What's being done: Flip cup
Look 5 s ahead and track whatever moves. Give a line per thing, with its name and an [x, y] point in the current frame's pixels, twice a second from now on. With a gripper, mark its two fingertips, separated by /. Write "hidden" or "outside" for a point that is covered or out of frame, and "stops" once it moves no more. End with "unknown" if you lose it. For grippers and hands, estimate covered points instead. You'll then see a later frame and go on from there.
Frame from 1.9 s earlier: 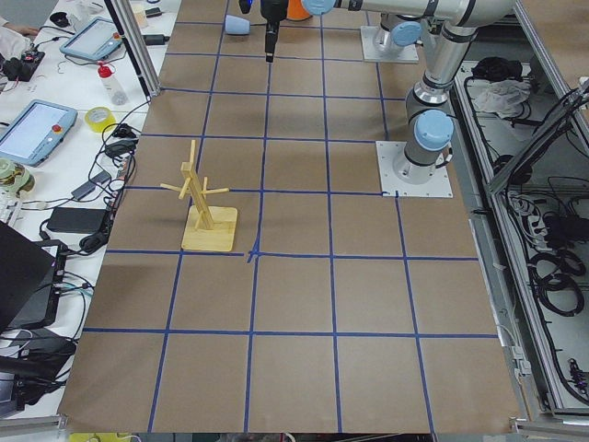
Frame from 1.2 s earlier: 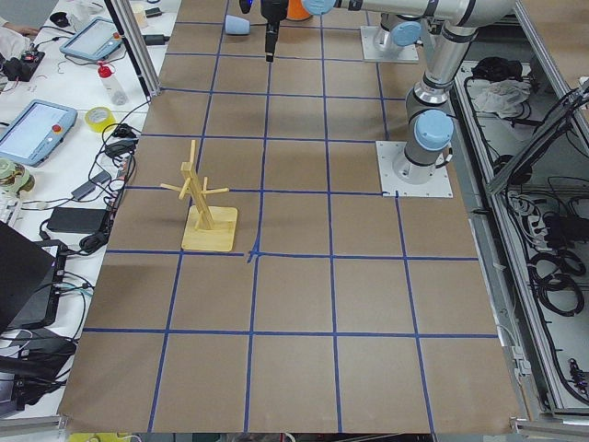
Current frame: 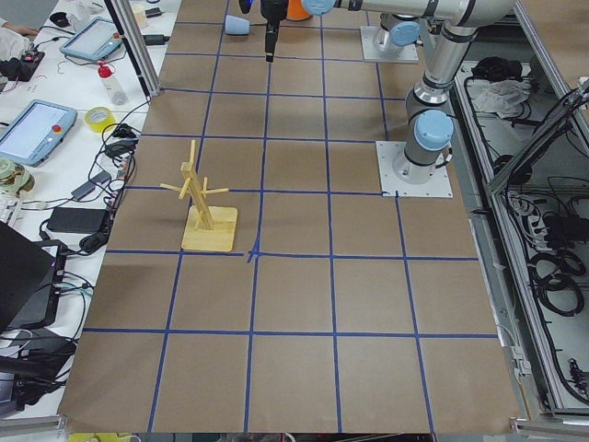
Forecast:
light blue cup: [237, 26] [237, 26] [237, 26] [237, 26] [237, 26] [236, 36] [235, 48] [237, 61] [246, 75] [255, 89] [256, 93]
robot's right gripper: outside outside [240, 16]/[244, 6] [235, 27]/[239, 18] [234, 33]/[238, 24] [234, 32]/[236, 24] [235, 45]/[230, 36] [248, 68]/[234, 61] [261, 86]/[243, 84] [263, 91]/[246, 90] [265, 95]/[248, 94]

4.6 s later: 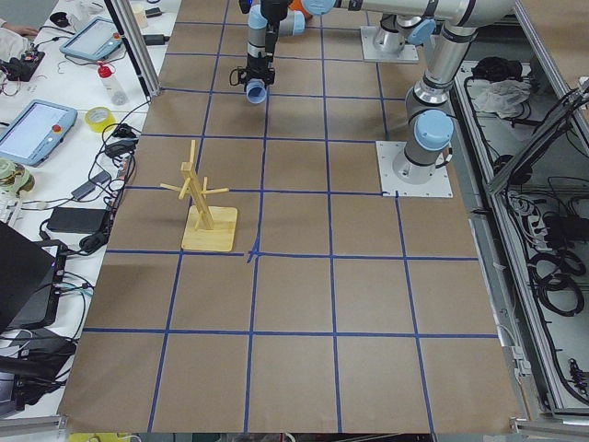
robot's left gripper: [270, 63]/[272, 45] [270, 62]/[272, 45] [270, 62]/[272, 45] [270, 62]/[272, 45] [271, 61]/[273, 43] [272, 64]/[273, 44] [267, 82]/[266, 58] [256, 96]/[254, 71] [254, 105]/[250, 81] stops
robot's right gripper: [264, 91]/[246, 90] [265, 96]/[248, 95] [269, 100]/[249, 98] [270, 89]/[249, 88] [285, 51]/[263, 49] [299, 16]/[276, 12] outside outside outside stops

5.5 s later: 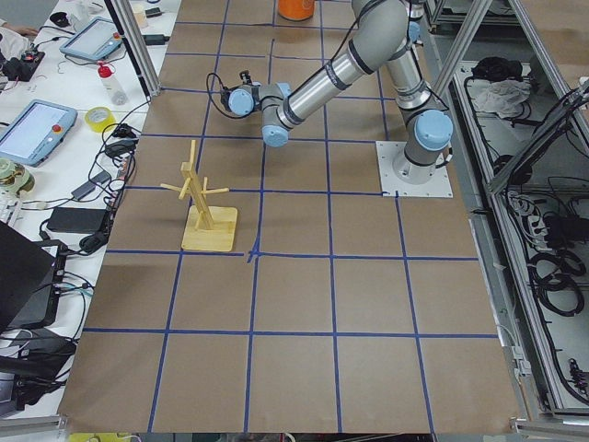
light blue cup: hidden hidden hidden hidden [234, 84] [230, 95] [225, 116] [219, 135] [211, 145] stops
robot's left gripper: [255, 99]/[249, 78] [255, 94]/[249, 77] [250, 86]/[248, 81] [247, 80]/[246, 79] [234, 70]/[234, 69] [231, 87]/[231, 86] [231, 104]/[231, 104] [222, 123]/[222, 123] [216, 135]/[216, 134] stops

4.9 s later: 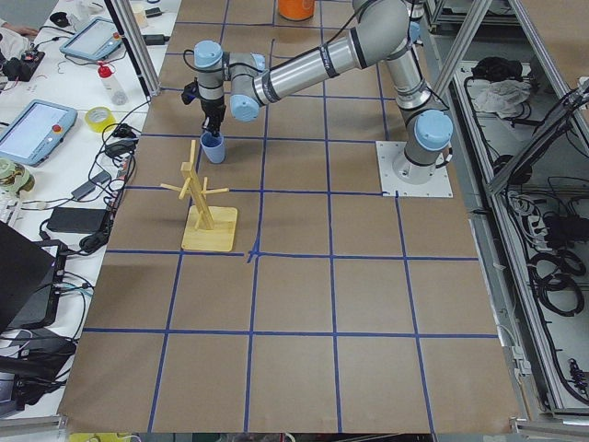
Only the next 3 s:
robot's left gripper: [216, 136]/[217, 135] [214, 136]/[222, 125] [229, 103]/[238, 88] [261, 63]/[265, 47] [273, 49]/[276, 32] [279, 53]/[281, 36] [278, 53]/[281, 37]

